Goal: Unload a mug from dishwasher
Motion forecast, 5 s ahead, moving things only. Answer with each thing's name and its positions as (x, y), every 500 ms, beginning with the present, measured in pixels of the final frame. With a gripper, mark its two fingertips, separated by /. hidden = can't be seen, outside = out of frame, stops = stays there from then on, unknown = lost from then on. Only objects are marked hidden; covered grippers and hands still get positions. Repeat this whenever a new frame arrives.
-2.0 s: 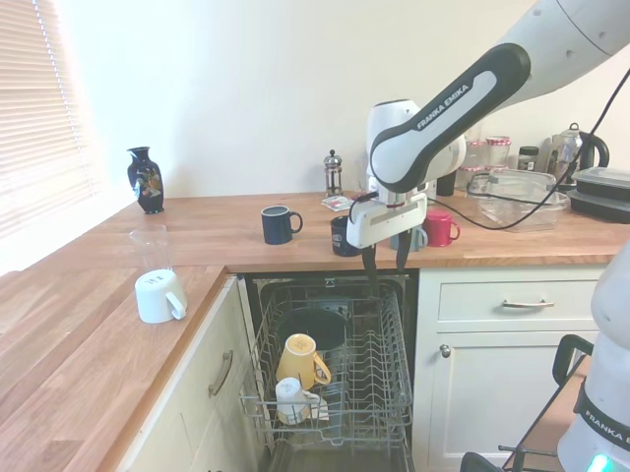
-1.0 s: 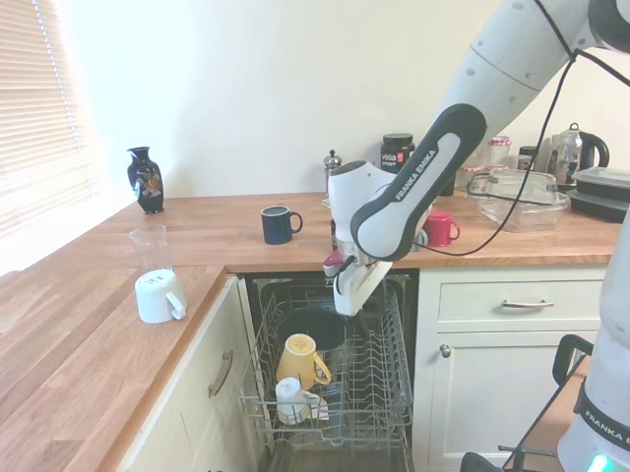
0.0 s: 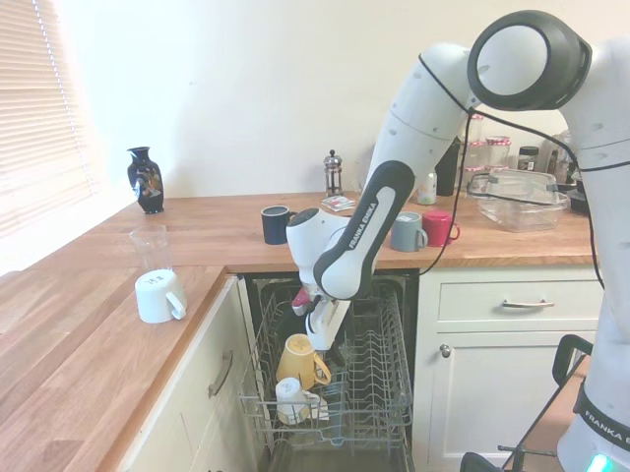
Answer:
robot gripper: (343, 366)/(350, 340) (330, 388)/(338, 360) (322, 403)/(328, 374) (316, 407)/(321, 380) (315, 418)/(319, 393) (308, 425)/(313, 398) (306, 426)/(311, 400) (306, 420)/(310, 403) (308, 415)/(311, 407) stops

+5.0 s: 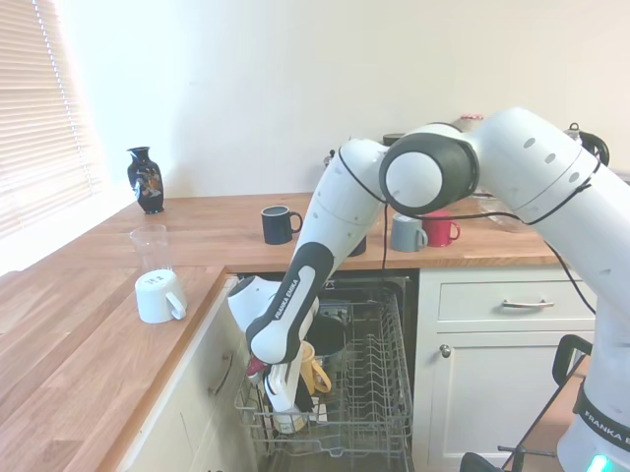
white patterned mug: (290, 410) (287, 397) (273, 370) (270, 329) (272, 293) (277, 267) (287, 257) (297, 246) (303, 241) stops
robot gripper: (307, 411)/(311, 405) (301, 401)/(305, 395) (286, 374)/(291, 369) (285, 332)/(289, 327) (286, 298)/(291, 293) (290, 273)/(296, 268) (299, 263)/(305, 259) (308, 253)/(314, 249) (313, 248)/(319, 244) stops

